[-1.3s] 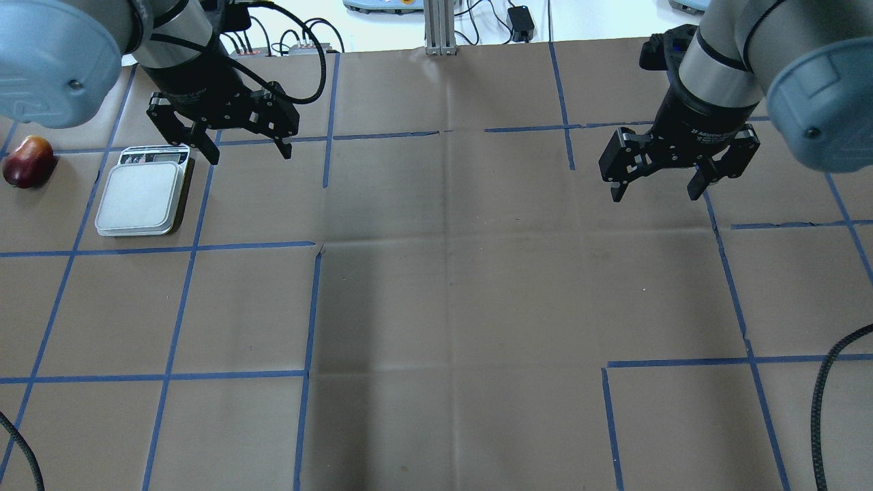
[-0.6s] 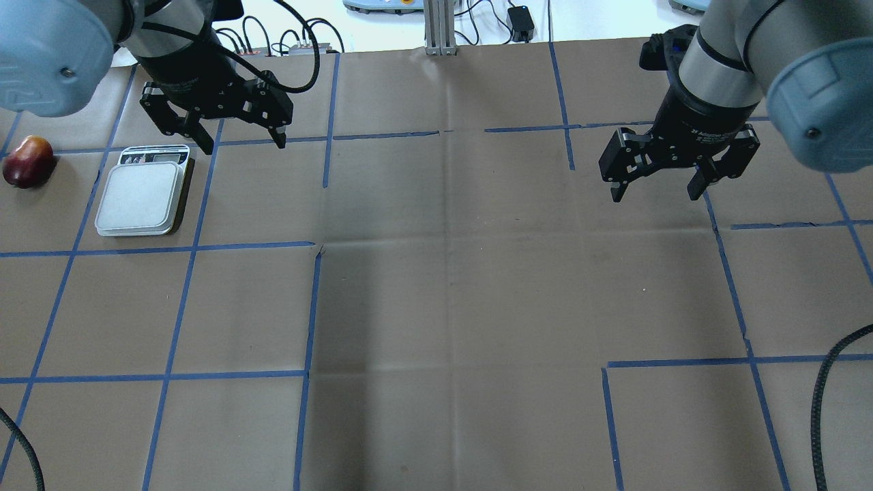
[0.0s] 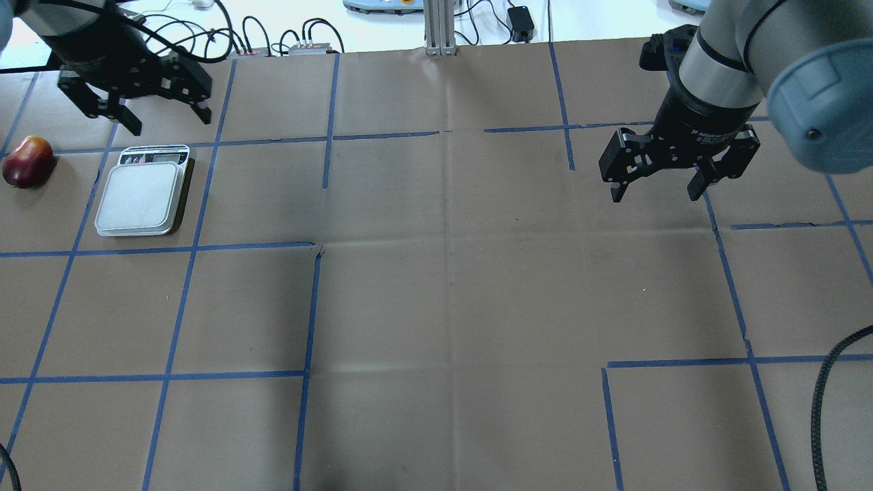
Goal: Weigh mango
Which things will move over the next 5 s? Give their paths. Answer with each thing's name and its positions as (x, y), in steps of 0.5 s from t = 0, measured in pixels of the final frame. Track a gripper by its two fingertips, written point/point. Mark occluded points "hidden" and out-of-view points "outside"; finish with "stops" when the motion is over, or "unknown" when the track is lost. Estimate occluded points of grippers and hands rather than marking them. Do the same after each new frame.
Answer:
red mango: (29, 162) (29, 162) (29, 162) (29, 162) (29, 162) (28, 166) (27, 168) (27, 171) (28, 173) (24, 169) (9, 153)
robot's left gripper: (117, 125)/(179, 114) outside/(31, 93) outside outside/(4, 126) (12, 133)/(48, 134) (24, 148)/(59, 149) (25, 150)/(58, 151) (24, 161)/(55, 160) (21, 176)/(51, 175) (23, 183)/(47, 182) outside/(13, 165)

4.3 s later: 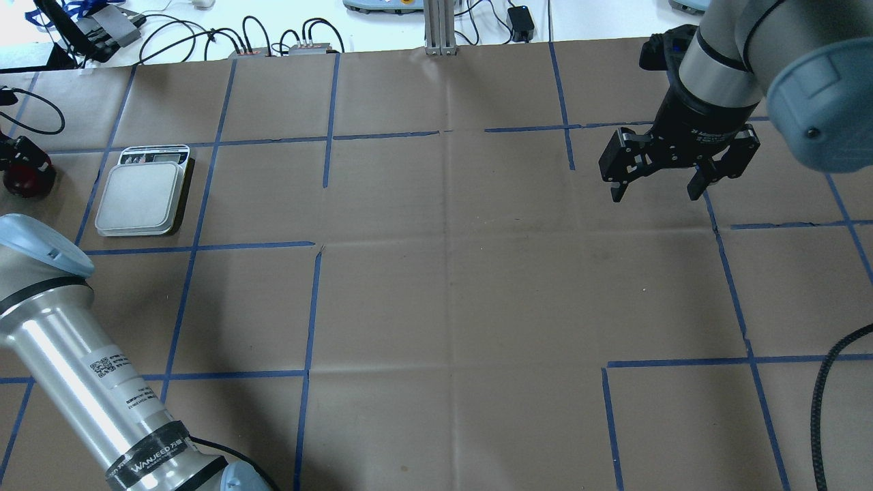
red mango: (29, 175) (14, 159) (0, 143) hidden (34, 125) (42, 129) (59, 140) (93, 159) (121, 171) (130, 175) (128, 173)
robot's left gripper: (22, 181)/(50, 180) (7, 176)/(31, 175) outside outside/(26, 131) (36, 139)/(64, 131) (43, 144)/(70, 136) (55, 150)/(85, 141) (100, 178)/(131, 171) (123, 189)/(153, 183) (106, 168)/(150, 159) (80, 144)/(133, 132)

